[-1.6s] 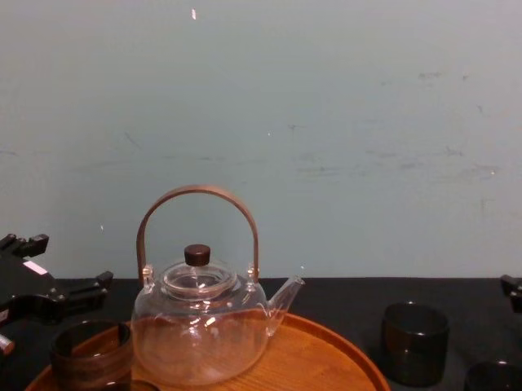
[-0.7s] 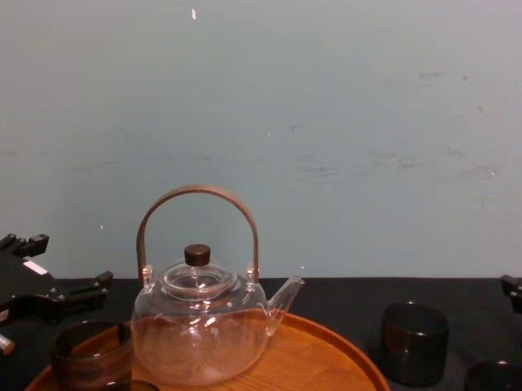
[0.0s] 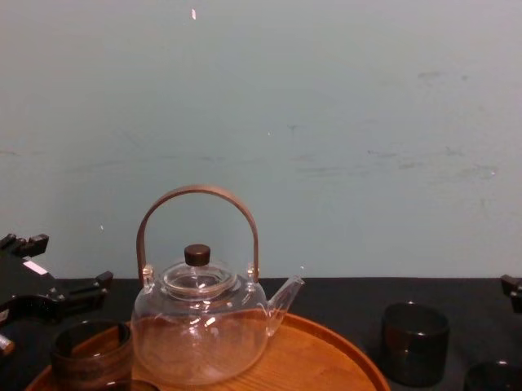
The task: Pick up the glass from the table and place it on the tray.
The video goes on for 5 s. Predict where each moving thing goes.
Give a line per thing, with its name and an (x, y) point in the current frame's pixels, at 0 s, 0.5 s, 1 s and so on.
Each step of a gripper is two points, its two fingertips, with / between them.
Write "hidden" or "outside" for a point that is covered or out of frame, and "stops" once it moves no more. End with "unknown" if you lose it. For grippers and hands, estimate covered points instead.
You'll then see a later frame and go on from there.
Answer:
dark tinted glass: (497, 386) (497, 386) (497, 386) (497, 386) (497, 386) (497, 386) (497, 386) (494, 385) (490, 383) stops
right gripper: (504, 283)/(520, 254) (499, 315)/(520, 285) (493, 347)/(520, 316) (488, 380)/(520, 346) outside outside outside (461, 389)/(512, 389) (456, 389)/(504, 389) (455, 389)/(502, 389) (453, 389)/(500, 384)

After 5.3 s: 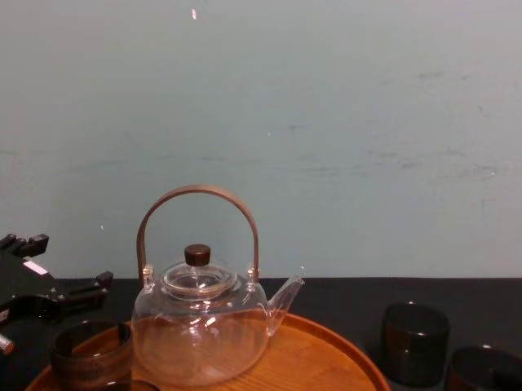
dark tinted glass: (484, 378) (432, 375) (362, 379) (306, 384) (263, 385) (253, 386) (249, 387) (245, 389) stops
right gripper: (449, 389)/(497, 377) (390, 389)/(435, 370) (323, 389)/(370, 377) (271, 389)/(317, 383) (231, 389)/(277, 384) (220, 389)/(266, 386) (216, 389)/(262, 388) (212, 389)/(259, 389) (206, 389)/(263, 389) (204, 389)/(263, 385) (228, 388)/(287, 331)

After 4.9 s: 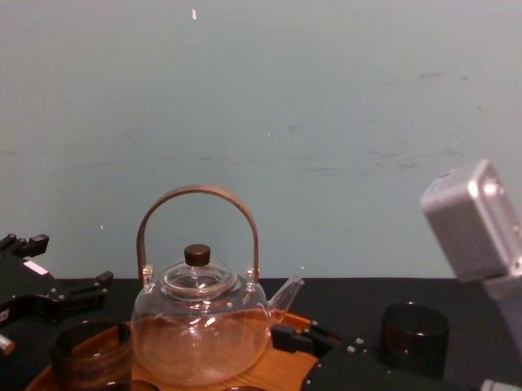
right gripper: (214, 389)/(274, 336) (280, 378)/(338, 314) (406, 356)/(461, 311) (467, 349)/(516, 315) (468, 350)/(515, 321) (431, 344)/(486, 318) (408, 334)/(462, 310) (397, 332)/(448, 309) (391, 336)/(439, 314) stops

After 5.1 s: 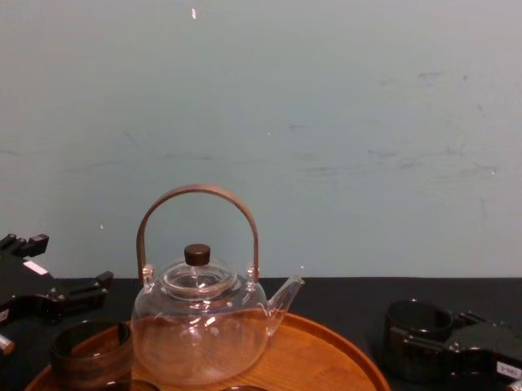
dark tinted glass: (418, 341) (402, 334) (386, 327) (370, 319) (330, 335) (311, 349) (309, 358) (308, 360) stops
right gripper: (391, 336)/(439, 314) (376, 330)/(424, 306) (360, 323)/(409, 298) (345, 316)/(394, 291) (304, 335)/(350, 306) (286, 352)/(331, 321) (284, 362)/(329, 329) (284, 363)/(331, 328) (284, 363)/(332, 327) (286, 363)/(333, 326) (289, 346)/(337, 309)

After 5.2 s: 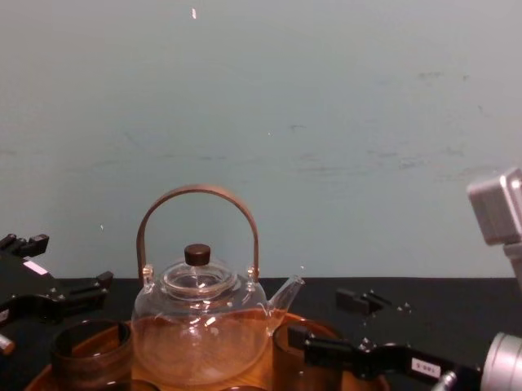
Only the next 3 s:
right gripper: (290, 335)/(338, 298) (292, 310)/(341, 273) (327, 293)/(376, 259) (389, 277)/(439, 247) (452, 273)/(498, 245) (490, 284)/(520, 256) (496, 301)/(520, 272)

